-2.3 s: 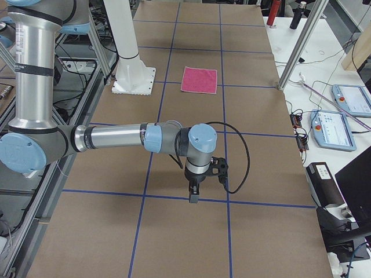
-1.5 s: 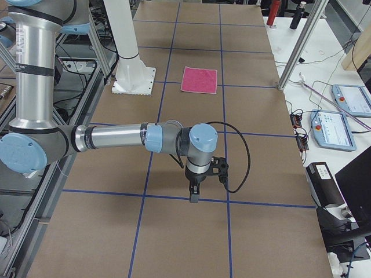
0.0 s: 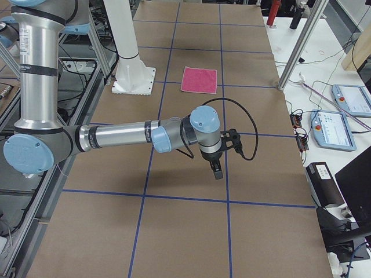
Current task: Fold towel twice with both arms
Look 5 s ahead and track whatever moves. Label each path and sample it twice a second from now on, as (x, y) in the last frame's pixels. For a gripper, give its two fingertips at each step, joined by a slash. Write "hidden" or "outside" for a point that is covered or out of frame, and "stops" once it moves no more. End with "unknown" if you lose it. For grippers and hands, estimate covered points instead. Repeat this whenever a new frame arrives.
robot's left gripper: outside (216, 5)/(212, 8) (209, 21)/(209, 23) (202, 39)/(204, 40) (192, 52)/(196, 53) (186, 63)/(190, 64) (184, 67)/(187, 69) stops
robot's right gripper: (212, 157)/(218, 176) (216, 138)/(218, 156) (212, 114)/(210, 130) (204, 100)/(198, 114) (200, 90)/(192, 102) (197, 87)/(189, 98) stops

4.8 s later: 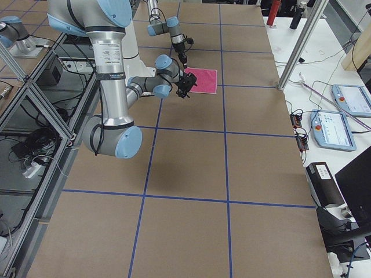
robot's right gripper: (196, 86)/(189, 97) (194, 86)/(188, 94) (189, 81)/(182, 88) (187, 82)/(180, 87) (186, 85)/(179, 91) (186, 87)/(179, 92) (185, 86)/(179, 92) (184, 86)/(178, 92) (184, 87)/(178, 92) (184, 88)/(180, 91) (183, 87)/(182, 89)

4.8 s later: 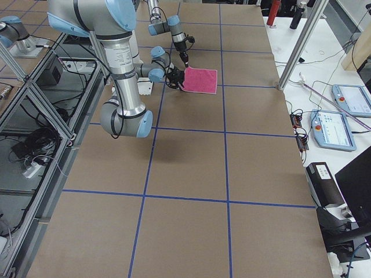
robot's left gripper: (186, 68)/(186, 68) (186, 68)/(186, 68) (185, 66)/(185, 66) (182, 59)/(182, 59) (181, 62)/(181, 62) (184, 61)/(184, 61) (188, 62)/(188, 62) (194, 64)/(194, 64) (196, 66)/(196, 66) (197, 68)/(197, 68) (198, 65)/(201, 67)
robot's right gripper: (183, 87)/(181, 90) (183, 88)/(183, 88) (184, 84)/(184, 84) (177, 80)/(177, 80) (176, 77)/(176, 77) (184, 77)/(184, 77) (192, 80)/(192, 80) (196, 82)/(196, 83) (197, 83)/(197, 83) (200, 83)/(199, 84) (208, 77)/(201, 85)

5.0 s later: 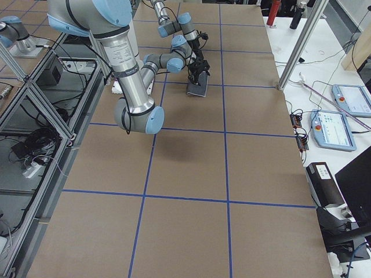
robot's left gripper: (198, 64)/(202, 67) (197, 64)/(200, 66) (194, 65)/(197, 68) (190, 68)/(194, 71) stops
robot's right gripper: (208, 77)/(201, 85) (213, 77)/(205, 87) (221, 83)/(216, 94) (225, 87)/(221, 98) stops

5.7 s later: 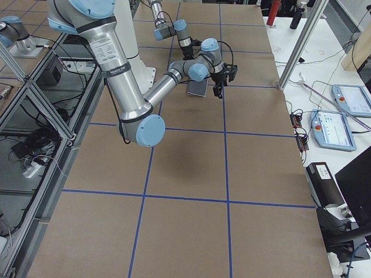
robot's left gripper: (191, 71)/(193, 72) (192, 71)/(192, 71) (195, 63)/(196, 63) (197, 57)/(197, 57) (198, 66)/(198, 66) (196, 70)/(197, 70) (193, 73)/(193, 73) (190, 75)/(191, 75) (189, 74)/(192, 75) (191, 67)/(194, 70) (199, 47)/(199, 52)
robot's right gripper: (225, 87)/(221, 98) (225, 86)/(221, 98) (225, 86)/(221, 98) (225, 86)/(221, 97) (225, 86)/(221, 97) (226, 86)/(221, 97) (226, 86)/(222, 97) (226, 86)/(222, 98) (226, 86)/(222, 98) (227, 92)/(224, 103) (230, 118)/(230, 130)

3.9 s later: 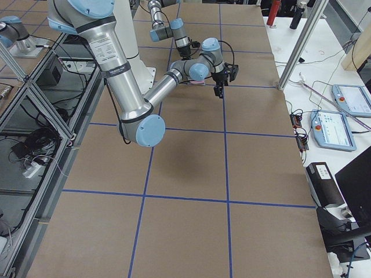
robot's left gripper: (189, 75)/(192, 75) (190, 69)/(194, 72) (198, 50)/(198, 55) (210, 22)/(207, 29) outside outside outside stops
robot's right gripper: (226, 86)/(222, 98) (227, 90)/(223, 101) (230, 113)/(229, 126) (222, 151)/(225, 167) (206, 187)/(210, 209) (199, 196)/(202, 219) (197, 197)/(200, 220) stops

